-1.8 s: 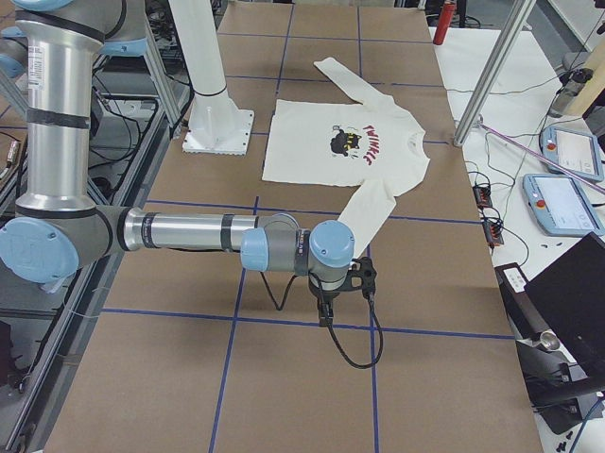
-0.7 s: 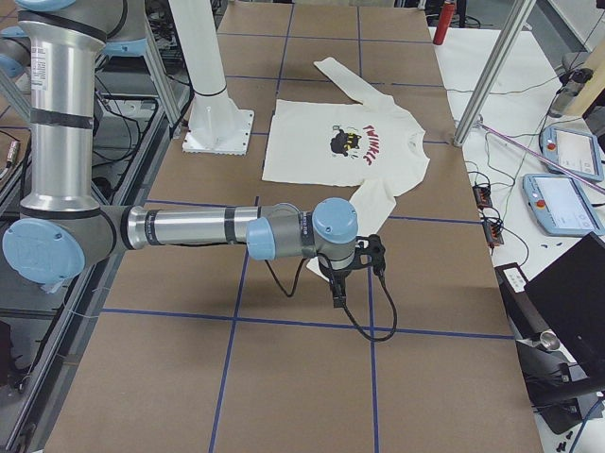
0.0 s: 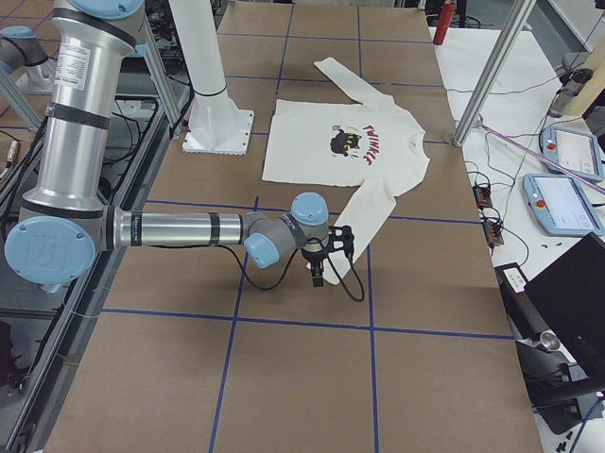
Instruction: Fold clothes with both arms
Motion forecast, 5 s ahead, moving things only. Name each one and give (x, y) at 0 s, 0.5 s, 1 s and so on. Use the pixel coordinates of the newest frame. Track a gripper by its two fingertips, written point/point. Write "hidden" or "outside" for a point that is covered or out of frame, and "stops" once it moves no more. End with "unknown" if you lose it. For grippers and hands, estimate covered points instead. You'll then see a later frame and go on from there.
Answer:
white long-sleeved shirt: (352, 154) (352, 154) (352, 154) (352, 154) (352, 153) (352, 153) (350, 150) (348, 145) (346, 141) stops
robot's right gripper: (317, 256)/(319, 282) (317, 255)/(320, 279) (320, 259)/(322, 283) (318, 262)/(321, 286) (317, 267)/(318, 279) (318, 271)/(318, 272) (331, 244)/(331, 245) (368, 179)/(368, 181) (395, 111)/(395, 112) (383, 99)/(383, 100) (378, 97)/(378, 98)

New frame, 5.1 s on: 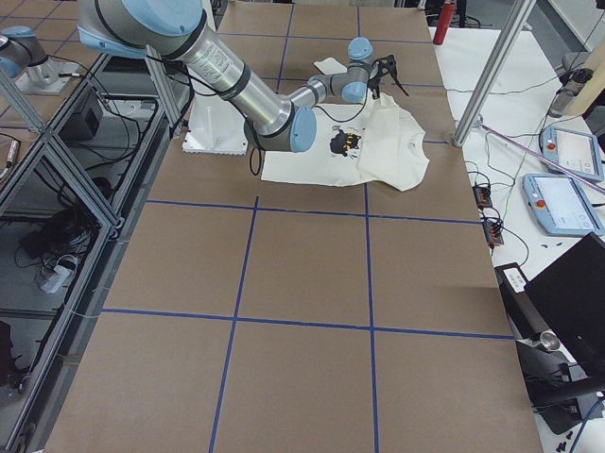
robot's left gripper: outside outside outside/(352, 0) (351, 9)/(350, 16) (332, 35)/(336, 41) (324, 49)/(328, 56) (324, 55)/(328, 63) (324, 55)/(328, 64) stops
robot's right gripper: (378, 95)/(378, 96) (371, 80)/(374, 90) (371, 82)/(373, 100) (379, 108)/(380, 127) (381, 155)/(386, 175) (373, 187)/(381, 209) (371, 191)/(379, 214) stops

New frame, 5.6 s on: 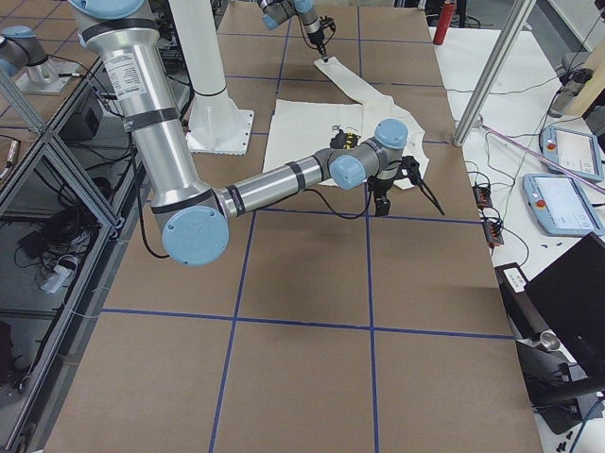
robot's left gripper: (326, 62)/(326, 62) (334, 59)/(334, 59) (364, 58)/(364, 58) (384, 47)/(384, 47) (382, 28)/(382, 29) (386, 27)/(386, 27) (387, 72)/(387, 72) (386, 109)/(386, 109) (382, 143)/(383, 143) (379, 144)/(384, 150) (365, 130)/(367, 139)
robot's right gripper: (371, 192)/(378, 215) (361, 205)/(366, 229) (353, 219)/(357, 244) (348, 227)/(350, 253) (348, 228)/(350, 254) (348, 229)/(350, 254) (349, 228)/(351, 253) (350, 229)/(352, 255) (351, 230)/(353, 255) (352, 227)/(354, 253) (350, 206)/(348, 230)

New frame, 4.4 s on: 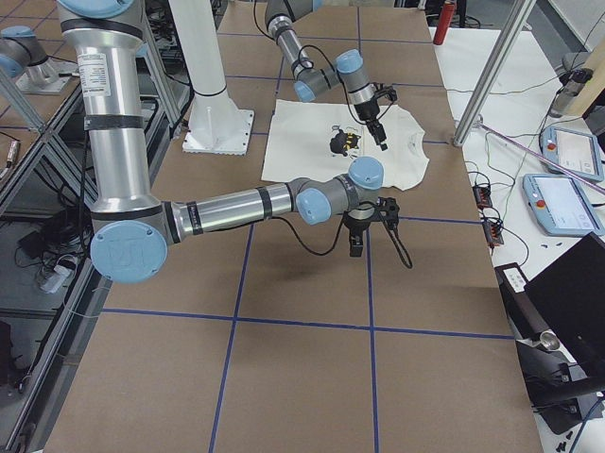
robot's left gripper: (380, 146)/(384, 150) (369, 136)/(373, 144) (347, 100)/(346, 109) (332, 73)/(328, 81) (331, 70)/(327, 77) (330, 69)/(327, 77) (331, 69)/(327, 77) (322, 73)/(321, 80) (295, 88)/(296, 96) (282, 95)/(284, 103) (280, 97)/(282, 105)
robot's right gripper: (351, 229)/(353, 254) (352, 212)/(352, 237) (331, 186)/(326, 208) (291, 169)/(284, 188) (272, 169)/(266, 187) (268, 175)/(264, 185) (264, 179)/(264, 180) (266, 171)/(265, 172) (268, 161)/(268, 162) stops

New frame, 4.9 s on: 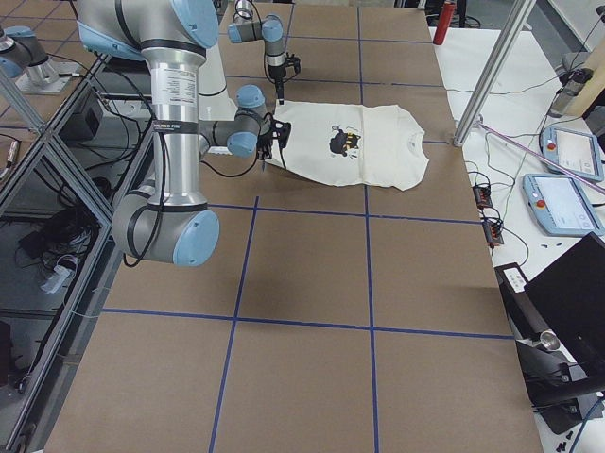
white long-sleeved shirt: (345, 143) (345, 143) (345, 143) (342, 143) (333, 141) (323, 140) (318, 139) (327, 140) (336, 142) (344, 141) (345, 143)
robot's left gripper: (280, 97)/(282, 105) (281, 99)/(282, 105) (279, 102)/(280, 103) (276, 97)/(276, 97) (272, 85)/(272, 85) (257, 73)/(256, 73) (256, 71)/(255, 71) (282, 64)/(282, 65) (315, 67)/(315, 67) (342, 72)/(342, 73) (351, 87)/(351, 87)
robot's right gripper: (270, 158)/(270, 158) (271, 158)/(271, 158) (272, 158)/(271, 158) (271, 157)/(271, 157) (258, 151)/(258, 151) (239, 139)/(239, 139) (249, 138)/(249, 138) (278, 148)/(278, 149) (312, 155)/(312, 155) (347, 158)/(346, 158) (367, 163)/(366, 164)

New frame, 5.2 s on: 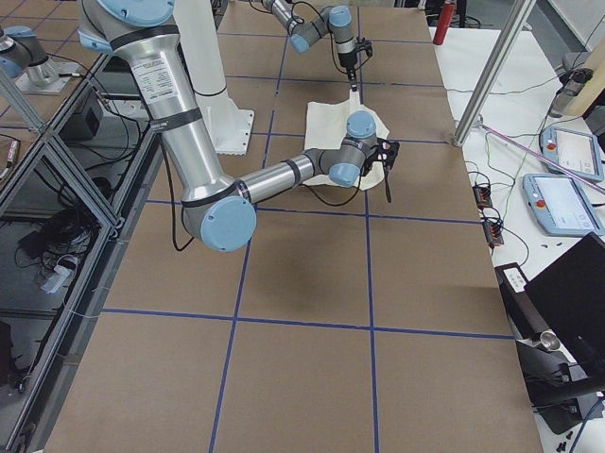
white long-sleeved shirt: (345, 144) (346, 145) (346, 145) (346, 145) (346, 145) (346, 145) (346, 145) (343, 147) (324, 156) (305, 164) (288, 172)
robot's left gripper: (354, 91)/(354, 91) (361, 96)/(361, 96) (363, 97)/(363, 97) (363, 95)/(365, 98) (362, 80)/(366, 88) (359, 76)/(363, 84) (358, 76)/(362, 84) (358, 76)/(362, 84) (355, 78)/(360, 86) (347, 82)/(352, 90) (324, 95)/(328, 102)
robot's right gripper: (369, 168)/(369, 168) (372, 174)/(372, 175) (373, 172)/(373, 173) (374, 167)/(369, 180) (352, 161)/(345, 182) (316, 168)/(311, 189) (308, 171)/(303, 190) (306, 180)/(305, 183) (280, 184)/(280, 185) (232, 181)/(232, 182) (241, 165)/(237, 178)

